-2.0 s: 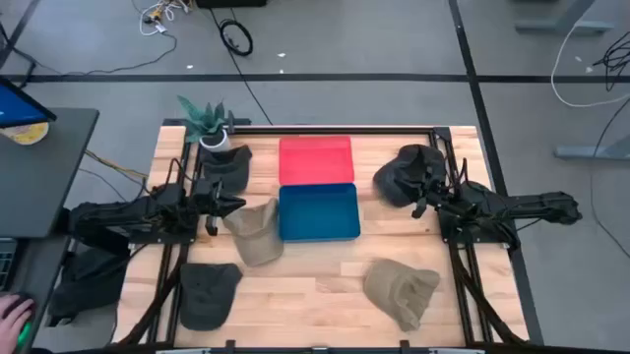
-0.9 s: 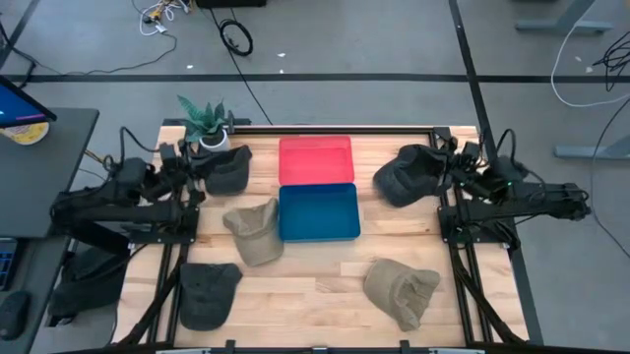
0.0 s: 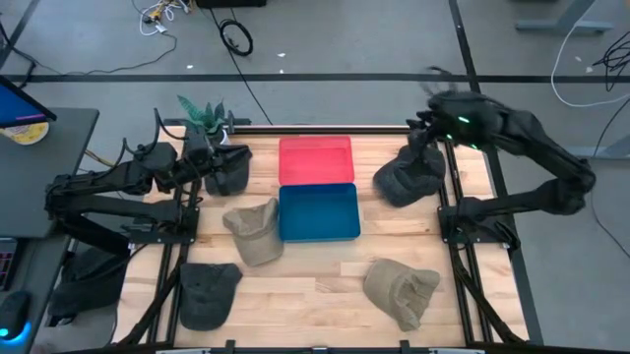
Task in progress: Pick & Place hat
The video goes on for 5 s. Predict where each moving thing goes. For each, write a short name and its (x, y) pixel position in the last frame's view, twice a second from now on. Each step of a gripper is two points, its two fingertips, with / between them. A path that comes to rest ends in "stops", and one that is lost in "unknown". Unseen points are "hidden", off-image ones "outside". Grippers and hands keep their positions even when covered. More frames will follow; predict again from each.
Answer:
dark baseball cap: (409, 175) (409, 175) (409, 175) (409, 175) (409, 175) (409, 175) (409, 177) (407, 170) (384, 154) (349, 137) (325, 140)
robot's right gripper: (406, 121)/(416, 115) (418, 131)/(429, 124) (420, 132)/(437, 121) (416, 146)/(435, 136) (417, 155)/(437, 144) (407, 155)/(426, 144) (407, 160)/(418, 155) (411, 154)/(411, 154) (394, 104)/(394, 104) (348, 96)/(348, 96) (319, 120)/(319, 120)

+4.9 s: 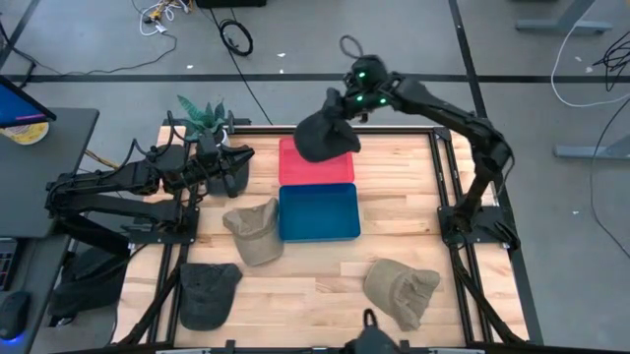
dark baseball cap: (327, 137) (318, 149) (315, 151) (311, 161) (315, 161) stops
robot's left gripper: (253, 149)/(255, 152) (253, 149)/(255, 152) (253, 149)/(255, 152) (253, 150)/(255, 152) (253, 150)/(255, 152) (253, 150)/(255, 152) (253, 150)/(255, 152) (260, 159)/(264, 168) (270, 164)/(270, 177) (252, 171)/(251, 182) (237, 159)/(240, 169)
robot's right gripper: (323, 114)/(323, 115) (314, 124)/(314, 124) (308, 129)/(308, 129) (316, 139)/(317, 139) (319, 140)/(328, 145) (320, 132)/(334, 141) (331, 120)/(342, 127) (334, 116)/(342, 118) (334, 119)/(343, 118) (336, 126)/(344, 123) (331, 128)/(340, 124)

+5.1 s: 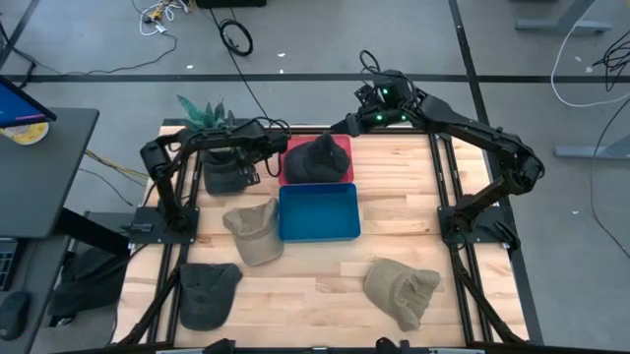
dark baseball cap: (225, 170) (225, 170) (225, 170) (225, 171) (225, 163) (242, 157) (287, 141) (305, 146) stops
robot's left gripper: (236, 159)/(239, 168) (231, 159)/(236, 167) (239, 159)/(244, 167) (237, 164)/(237, 165) (231, 152)/(231, 152) (246, 153)/(246, 153) (286, 144)/(286, 145) (298, 152)/(298, 152) (300, 154)/(300, 154) (298, 157)/(297, 158) (281, 140)/(284, 151)
robot's right gripper: (331, 128)/(339, 124) (325, 135)/(336, 130) (323, 133)/(334, 128) (323, 132)/(333, 127) (325, 127)/(336, 122) (329, 120)/(339, 119) (324, 114)/(328, 124) (325, 133)/(331, 144) (312, 133)/(318, 144) (310, 131)/(310, 132) (311, 105)/(310, 106)

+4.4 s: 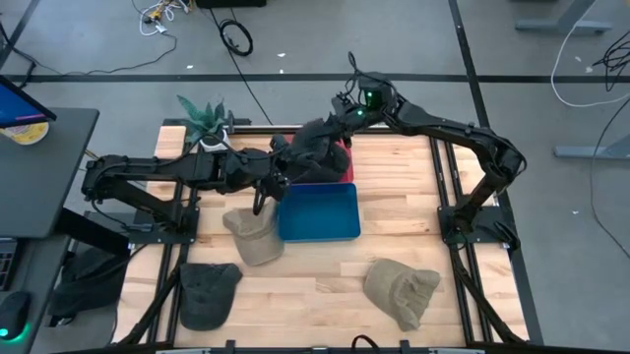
dark baseball cap: (308, 147) (308, 147) (308, 147) (310, 149) (315, 152) (321, 155) stops
robot's left gripper: (298, 158)/(298, 158) (286, 143)/(288, 153) (272, 146)/(278, 156) (267, 149)/(272, 157) (270, 150)/(274, 158) (271, 150)/(276, 159) (274, 152)/(278, 160) (274, 153)/(279, 161) (274, 154)/(279, 163) (273, 187)/(273, 196) (232, 232)/(229, 241)
robot's right gripper: (311, 136)/(311, 137) (310, 105)/(310, 106) (309, 122)/(309, 122) (299, 134)/(299, 134) (299, 137)/(299, 137) (316, 146)/(316, 146) (328, 147)/(328, 147) (332, 152)/(333, 152) (328, 138)/(339, 137) (338, 129)/(350, 127) (337, 154)/(350, 149)

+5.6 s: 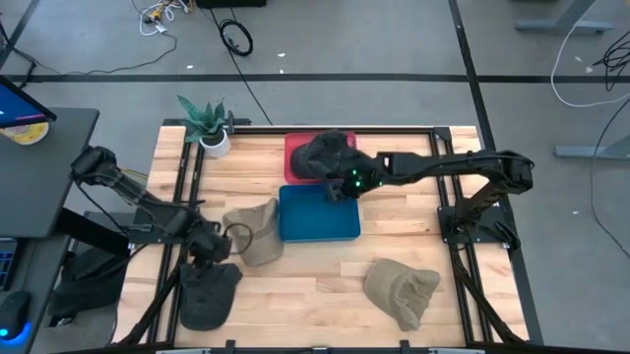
dark baseball cap: (209, 295) (209, 295) (209, 295) (207, 295) (205, 296) (223, 249) (240, 203) (256, 173) (268, 169) (281, 164) (289, 161)
robot's left gripper: (214, 261)/(211, 269) (215, 264)/(211, 275) (216, 265)/(209, 283) (217, 269)/(212, 283) (197, 272)/(196, 275) (217, 264)/(217, 266) (253, 220)/(254, 221) (266, 143)/(268, 143) (270, 140)/(272, 140) (275, 145)/(277, 145) (283, 143)/(285, 144)
robot's right gripper: (324, 198)/(336, 194) (319, 207)/(330, 203) (319, 207)/(330, 203) (319, 209)/(329, 203) (315, 222)/(322, 213) (319, 244)/(323, 233) (330, 250)/(330, 236) (322, 204)/(325, 194) (313, 166)/(318, 151) (293, 163)/(302, 139) (286, 167)/(293, 139)

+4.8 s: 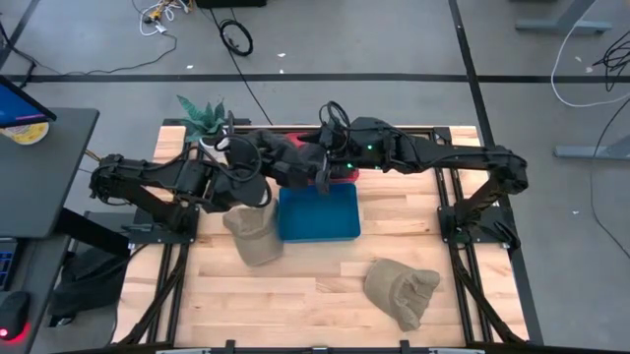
dark baseball cap: (288, 161) (290, 160) (292, 160) (301, 155) (314, 162) (318, 170) (317, 170) (315, 173) (316, 172) (312, 180) (310, 163)
robot's left gripper: (280, 145)/(283, 146) (284, 140)/(287, 141) (286, 142)/(289, 143) (287, 149)/(294, 153) (263, 145)/(270, 151) (260, 159)/(265, 169) (291, 161)/(293, 174) (298, 166)/(300, 188) (301, 168)/(303, 179) (299, 171)/(299, 172) (272, 132)/(273, 133)
robot's right gripper: (290, 167)/(298, 139) (282, 162)/(290, 136) (285, 152)/(287, 143) (301, 151)/(301, 150) (322, 153)/(322, 152) (320, 170)/(320, 169) (319, 175)/(319, 175) (318, 178)/(318, 177) (318, 178)/(318, 177) (313, 165)/(315, 158) (312, 130)/(318, 141)

